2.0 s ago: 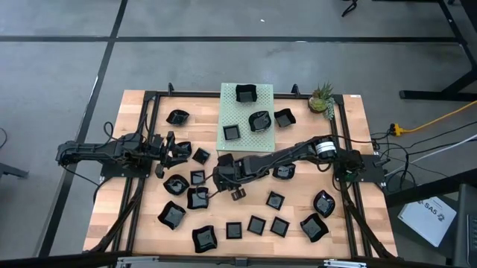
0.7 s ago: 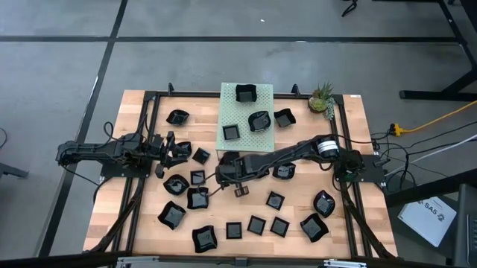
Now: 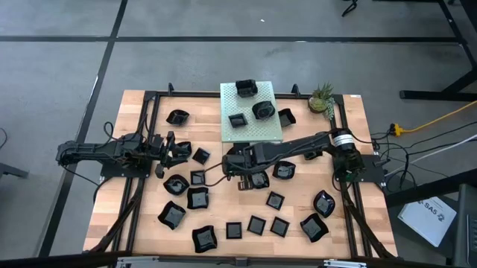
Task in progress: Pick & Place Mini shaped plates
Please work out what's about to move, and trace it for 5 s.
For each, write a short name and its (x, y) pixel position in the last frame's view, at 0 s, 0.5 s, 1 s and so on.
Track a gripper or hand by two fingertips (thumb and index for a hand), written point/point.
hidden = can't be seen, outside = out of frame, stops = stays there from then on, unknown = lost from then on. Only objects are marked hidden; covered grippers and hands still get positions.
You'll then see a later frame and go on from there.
mint green perforated stand: (250, 115) (249, 119) (249, 121) stops
small black square plate: (238, 121) (240, 107) stops
robot's right gripper: (237, 167)/(237, 166) (234, 171)/(234, 170) (235, 174)/(235, 173) (235, 179)/(235, 175) (236, 183)/(234, 173) (231, 196)/(230, 188) (230, 214)/(229, 207) (225, 189)/(226, 181) (226, 191)/(227, 184) (227, 202)/(227, 194) (231, 178)/(233, 171)

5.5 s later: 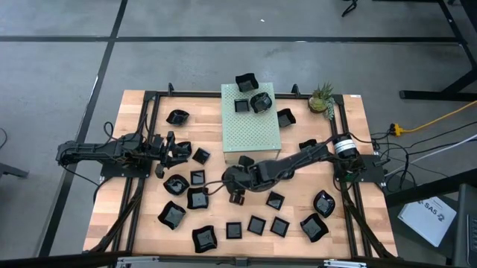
black wavy square bowl: (247, 83) (247, 83) (247, 83) (247, 83) (247, 83) (247, 83) (246, 83) (242, 85) (238, 87) stops
human hand: outside outside outside outside (304, 262)/(302, 253) (308, 254)/(311, 241) (306, 254)/(309, 241) (302, 260)/(304, 247) (303, 264)/(305, 252) (302, 252)/(299, 236) (302, 254)/(301, 241)
robot's right gripper: (231, 185)/(233, 178) (233, 202)/(233, 193) (236, 153)/(238, 145) (250, 95)/(254, 87) (258, 73)/(258, 72) (259, 74)/(259, 74) (257, 77)/(257, 77) (252, 82)/(252, 82) (249, 90)/(249, 89) (251, 72)/(251, 71) (251, 79)/(251, 79)

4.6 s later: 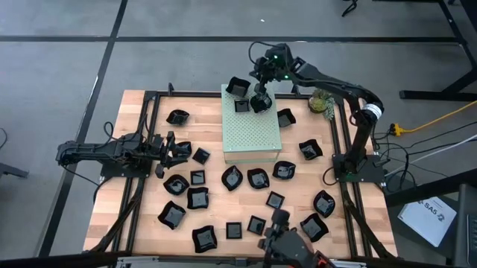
black leaf-shaped bowl: (261, 103) (261, 103) (261, 103) (261, 103) (261, 103) (261, 103) (261, 103) (259, 109) (256, 119) (254, 129) (253, 132)
human hand: (302, 249)/(297, 232) (303, 255)/(302, 243) (301, 261)/(300, 249) outside outside outside (262, 255)/(277, 259) outside outside outside outside
robot's right gripper: (250, 73)/(250, 73) (250, 81)/(250, 81) (248, 89)/(248, 89) (256, 87)/(256, 86) (258, 99)/(258, 99) (259, 104)/(259, 103) (258, 103)/(258, 103) (258, 110)/(258, 110) (255, 122)/(255, 122) (248, 141)/(248, 141) (240, 117)/(240, 116)

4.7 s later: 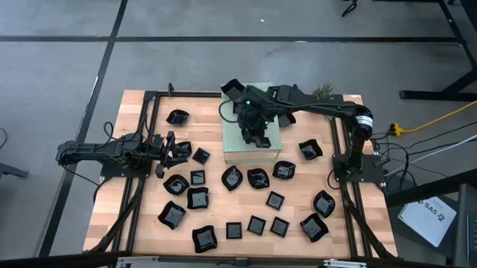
robot's right gripper: (244, 139)/(244, 139) (241, 114)/(241, 114) (244, 110)/(244, 110) (251, 114)/(251, 113) (241, 99)/(241, 98) (236, 94)/(236, 94) (246, 105)/(246, 104) (265, 133)/(265, 128) (262, 162)/(260, 153) (244, 192)/(240, 184) (238, 196)/(234, 189)

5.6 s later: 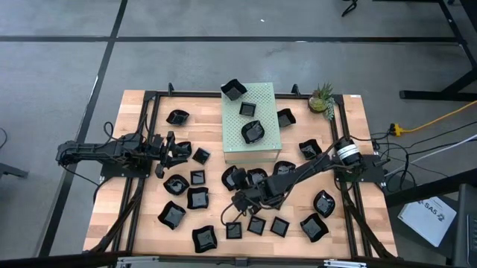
black leaf-shaped bowl: (232, 178) (231, 179) (227, 184) (219, 188) (221, 173) (232, 154) (240, 145) (248, 136) (253, 130) stops
robot's right gripper: (237, 193)/(233, 187) (235, 190)/(234, 188) (229, 194)/(229, 194) (221, 200)/(221, 200) (223, 188)/(223, 188) (237, 161)/(237, 161) (250, 148)/(250, 147) (252, 144)/(252, 144) (254, 138)/(254, 138) (255, 138)/(254, 135) (254, 143)/(254, 140)

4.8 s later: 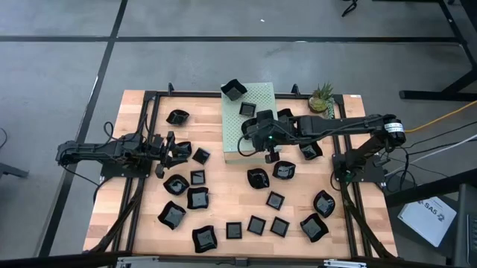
black leaf-shaped bowl: (258, 179) (258, 179) (258, 179) (258, 179) (258, 179) (258, 176) (258, 173) (258, 173) (256, 173) (251, 168) (249, 145)
robot's right gripper: (255, 139)/(254, 136) (254, 149)/(253, 146) (254, 173)/(254, 169) (257, 186)/(258, 178) (257, 191)/(258, 182) (257, 190)/(257, 183) (256, 183)/(256, 181) (257, 184)/(257, 184) (256, 182)/(256, 182) (254, 180)/(254, 180) (249, 157)/(249, 156)

